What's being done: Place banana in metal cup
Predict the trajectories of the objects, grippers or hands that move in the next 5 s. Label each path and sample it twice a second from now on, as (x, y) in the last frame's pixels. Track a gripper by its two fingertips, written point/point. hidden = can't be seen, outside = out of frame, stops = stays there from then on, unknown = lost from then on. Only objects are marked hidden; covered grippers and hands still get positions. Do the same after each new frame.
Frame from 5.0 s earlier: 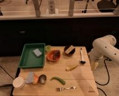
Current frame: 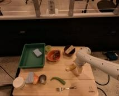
yellow banana: (72, 68) (72, 68) (72, 68) (72, 68) (72, 67) (72, 67) (69, 69) (67, 71) (67, 73) (69, 76) (72, 79)
robot's right gripper: (79, 74)/(73, 63) (78, 74)/(73, 64) (77, 73)/(73, 64) (76, 70)/(75, 68) (76, 67)/(76, 67) (76, 67)/(75, 66) (73, 68)/(73, 67) (73, 72)/(70, 68) (74, 76)/(67, 67) (71, 74)/(68, 70) (73, 75)/(69, 69)

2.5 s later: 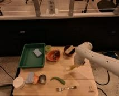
yellow banana: (72, 67) (69, 69) (67, 71) (67, 73) (69, 76) (72, 79) stops
robot's right gripper: (76, 67)/(75, 66) (73, 68)/(73, 67) (73, 72)/(70, 68) (74, 76)/(67, 67) (71, 74)/(68, 70) (73, 75)/(69, 69) (78, 78)/(70, 67) (79, 80)/(72, 69) (80, 80)/(73, 68) (79, 79)/(73, 69) (78, 79)/(74, 70)

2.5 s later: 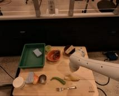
robot's right gripper: (73, 75)/(69, 69) (78, 78)/(70, 67) (79, 80)/(72, 69) (80, 80)/(73, 68) (79, 79)/(73, 69) (78, 79)/(74, 70) (78, 76)/(76, 74) (77, 73)/(77, 73) (77, 74)/(76, 72) (77, 75)/(76, 72) (78, 75)/(76, 73)

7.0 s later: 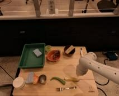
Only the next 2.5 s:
robot's right gripper: (79, 81)/(75, 71) (79, 84)/(72, 71) (77, 85)/(70, 72) (75, 85)/(69, 73) (74, 81)/(71, 76) (72, 79)/(72, 78)

